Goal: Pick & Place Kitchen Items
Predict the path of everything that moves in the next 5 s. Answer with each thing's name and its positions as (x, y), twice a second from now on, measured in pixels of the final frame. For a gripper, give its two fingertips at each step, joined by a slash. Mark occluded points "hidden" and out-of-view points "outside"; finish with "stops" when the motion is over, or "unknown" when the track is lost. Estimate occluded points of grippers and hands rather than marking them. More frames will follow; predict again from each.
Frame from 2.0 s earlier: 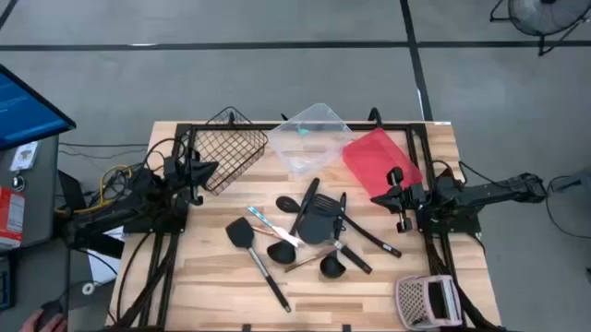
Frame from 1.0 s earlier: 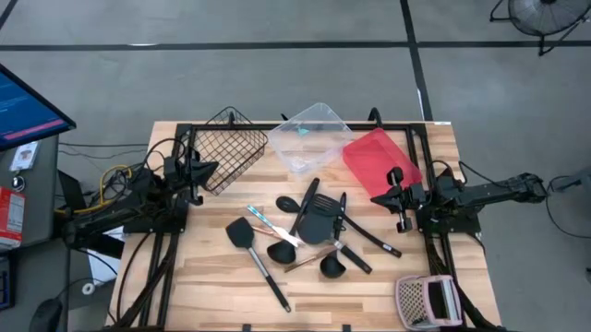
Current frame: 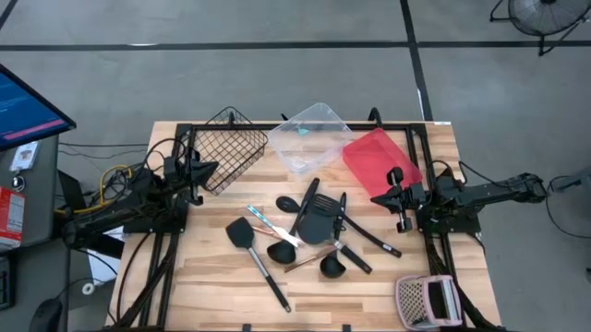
robot's left gripper: (219, 162)/(219, 162) (219, 162)/(219, 162) (213, 157)/(213, 157) (180, 138)/(180, 138) (231, 135)/(227, 138) (267, 214)/(257, 222) (260, 245)/(249, 258) (262, 247)/(249, 263) (266, 245)/(253, 260) (259, 247)/(247, 261) (256, 247)/(244, 261)

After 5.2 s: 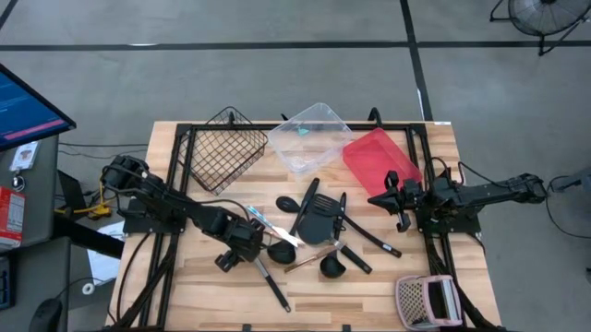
black spatula with steel neck: (256, 258) (257, 260) (258, 262) (256, 223) (245, 159) (226, 117) (229, 129) (232, 142) (234, 149) stops
robot's left gripper: (255, 248)/(245, 260) (251, 251)/(247, 257) (248, 258)/(247, 260) (254, 251)/(253, 254) (238, 147)/(239, 149) (225, 122)/(228, 123) (229, 141)/(231, 143) (228, 150)/(230, 152) (230, 152)/(232, 155) (231, 148)/(239, 155) (249, 137)/(256, 152)

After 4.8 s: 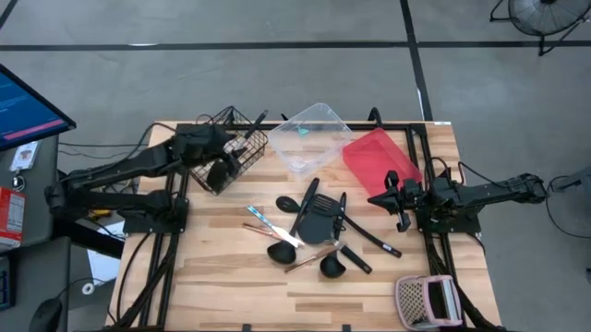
blue-handled knife: (274, 227) (274, 227) (274, 227) (274, 227) (274, 227) (274, 226) (278, 218) (280, 207) (270, 165) (273, 137) (301, 121)
robot's left gripper: (239, 136)/(248, 147) (268, 169)/(270, 187) (280, 203)/(279, 218) (272, 214)/(269, 229) (268, 214)/(265, 229) (267, 217)/(265, 225) (266, 220)/(266, 221) (270, 214)/(270, 214) (267, 164)/(267, 164) (274, 143)/(274, 144) (301, 131)/(301, 131)
robot's right gripper: (368, 200)/(368, 200) (368, 200)/(368, 200) (368, 200)/(368, 200) (368, 200)/(368, 200) (368, 200)/(368, 200) (368, 200)/(368, 200) (368, 200)/(368, 200) (368, 200)/(368, 200) (368, 199)/(368, 199) (374, 187)/(374, 187) (375, 180)/(375, 180)

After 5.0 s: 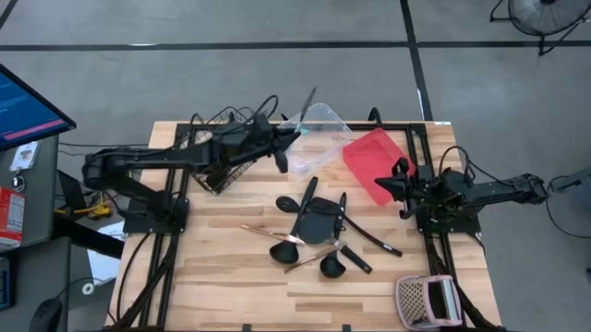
blue-handled knife: (301, 121) (310, 123) (316, 124) (321, 130) (315, 127) (315, 127) (315, 127) (314, 129) (320, 125) (343, 108) (378, 148)
robot's left gripper: (301, 131)/(301, 131) (308, 133)/(309, 133) (313, 133)/(313, 133) (320, 144)/(320, 145) (313, 138)/(313, 138) (313, 138)/(313, 138) (313, 138)/(313, 138) (313, 138)/(313, 138) (313, 136)/(313, 141) (309, 141)/(311, 154) (296, 131)/(300, 144)
robot's right gripper: (375, 180)/(375, 180) (376, 179)/(376, 179) (380, 163)/(380, 163) (356, 151)/(356, 150) (328, 143)/(333, 130) (304, 140)/(310, 121) (302, 138)/(307, 123) (305, 132)/(305, 131) (308, 127)/(308, 126) (336, 109)/(337, 108) (376, 146)/(377, 145)

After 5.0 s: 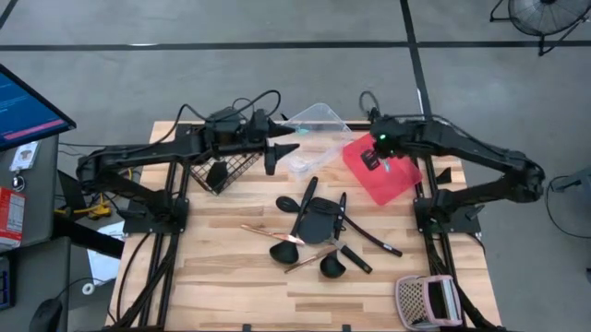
blue-handled knife: (378, 148) (382, 170) (381, 169) stops
robot's left gripper: (296, 131)/(300, 144) (293, 131)/(297, 144) (293, 131)/(297, 144) (293, 131)/(297, 144) (293, 131)/(297, 144) (293, 131)/(297, 144) (281, 188)/(279, 204) (271, 219)/(268, 234) (274, 224)/(270, 238) (275, 228)/(272, 242) (273, 231)/(273, 234)
robot's right gripper: (376, 146)/(377, 145) (380, 168)/(381, 168) (376, 170)/(377, 169) (377, 169)/(378, 167) (375, 168)/(377, 166) (375, 168)/(377, 164) (373, 159)/(381, 151) (371, 167)/(378, 159) (371, 171)/(378, 162) stops

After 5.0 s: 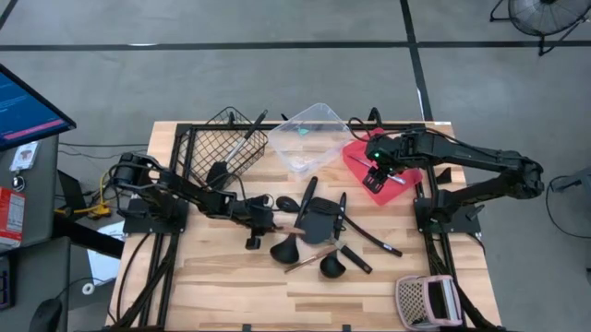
copper knife: (274, 229) (271, 215) (260, 182) (257, 166) (264, 165) (269, 165) (270, 166) (272, 167) (272, 167) (284, 157) (330, 155)
robot's left gripper: (273, 231)/(273, 234) (272, 232)/(272, 233) (270, 191)/(270, 192) (260, 167)/(260, 168) (272, 167)/(272, 168) (274, 167)/(274, 168) (278, 170)/(278, 170) (279, 170)/(279, 171) (279, 169)/(279, 172) (280, 169)/(282, 180) (279, 174)/(282, 185)
robot's right gripper: (370, 173)/(376, 165) (369, 172)/(375, 165) (352, 173)/(357, 166) (313, 150)/(316, 137) (282, 158)/(282, 141) (273, 164)/(269, 147) (273, 163)/(270, 147) (272, 159)/(272, 155) (273, 157)/(272, 153) (279, 152)/(279, 148) (323, 150)/(324, 147)

